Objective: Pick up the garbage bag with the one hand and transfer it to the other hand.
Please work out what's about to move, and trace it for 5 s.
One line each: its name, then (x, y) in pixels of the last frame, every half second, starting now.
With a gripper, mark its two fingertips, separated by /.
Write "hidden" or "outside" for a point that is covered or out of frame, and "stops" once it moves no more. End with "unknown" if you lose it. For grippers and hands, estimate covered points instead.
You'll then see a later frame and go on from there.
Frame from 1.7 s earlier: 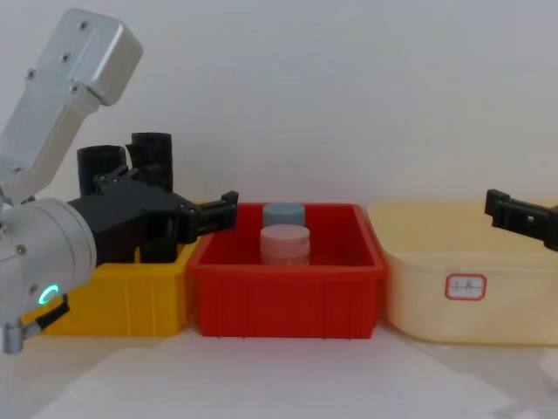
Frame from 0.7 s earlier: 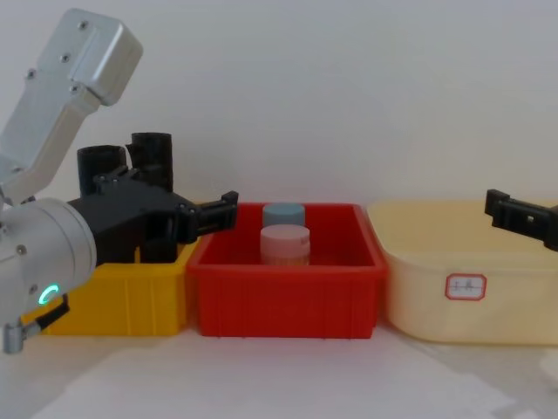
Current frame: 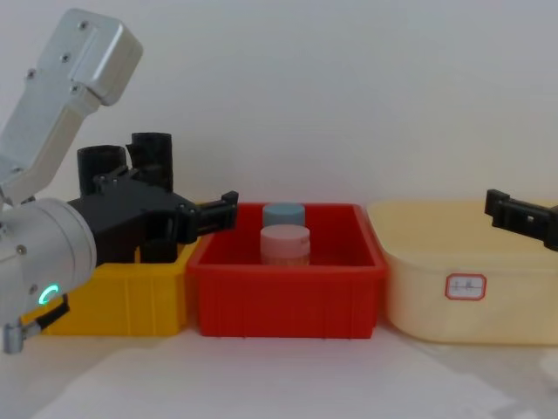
black garbage bag roll: (107, 227) (107, 227) (107, 227) (107, 227) (107, 227) (107, 227) (106, 226) (106, 226) (108, 226) (122, 207) (155, 159)
robot's left gripper: (163, 170)/(235, 199) (163, 170)/(235, 199) (161, 169)/(233, 199) (121, 163)/(195, 192) (53, 158)/(131, 184) (36, 154)/(113, 176) (34, 153)/(108, 169) (56, 160)/(126, 174) (84, 166)/(143, 176) (102, 152)/(134, 157) (119, 81)/(146, 89)

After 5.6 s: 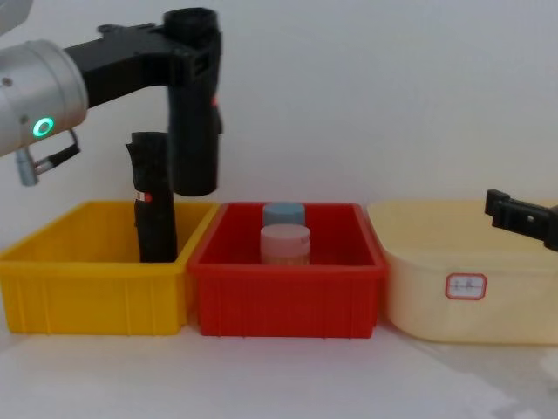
black garbage bag roll: (194, 102) (239, 103) (284, 104) (330, 106) stops
robot's left gripper: (195, 29)/(221, 38) (278, 23)/(304, 30) (320, 25)/(346, 25) (317, 25)/(342, 22) stops
robot's right gripper: (484, 198)/outside (484, 198)/outside (484, 198)/outside (484, 198)/outside (460, 183)/(536, 167) (389, 159)/(461, 135) (330, 150)/(398, 123) (305, 146)/(370, 119) (288, 154)/(351, 126) (282, 160)/(344, 131) (289, 161)/(335, 139)

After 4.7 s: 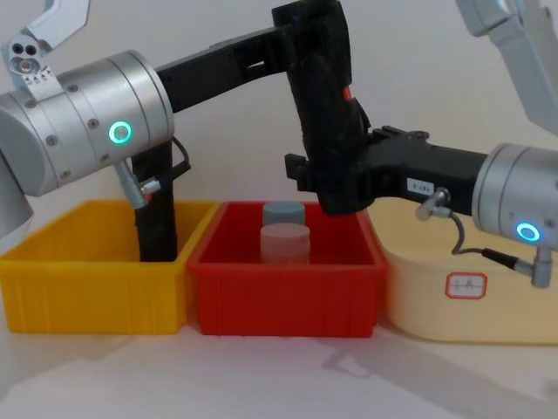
black garbage bag roll: (326, 106) (330, 102) (340, 87) (370, 75) (440, 90) (502, 151) (496, 239) (478, 260) stops
robot's left gripper: (315, 25)/(339, 21) (315, 24)/(339, 20) (313, 25)/(344, 19) (300, 27)/(359, 17) (297, 28)/(361, 17) (297, 28)/(361, 17) (297, 28)/(361, 17) (297, 27)/(361, 17) (258, 19)/(323, 11) (169, 0)/outside outside
robot's right gripper: (282, 162)/(342, 134) (295, 157)/(331, 140) (300, 137)/(335, 122) (332, 124)/(367, 112) (406, 136)/(441, 126) (475, 175)/(511, 167) (484, 187)/(547, 171) (467, 146)/(532, 129) (401, 145)/(462, 129) (333, 168)/(391, 151) (284, 194)/(339, 171)

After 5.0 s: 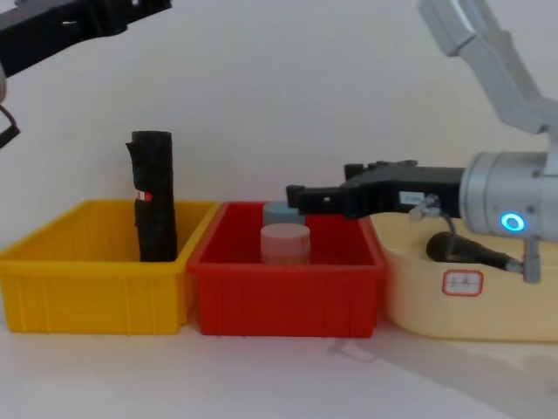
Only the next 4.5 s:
pink-lidded toothpick jar: (285, 268) (285, 268) (285, 268) (285, 268) (287, 244) (289, 221) (291, 197) (365, 143) (420, 161) (423, 232)
robot's right gripper: (284, 194)/(339, 171) (262, 218)/(314, 191) (250, 229)/(300, 201) (244, 230)/(294, 204) (245, 246)/(293, 218) (257, 236)/(289, 218) (262, 166)/(297, 152) (333, 81)/(371, 70) (400, 129)/(437, 117) (413, 174)/(462, 157)

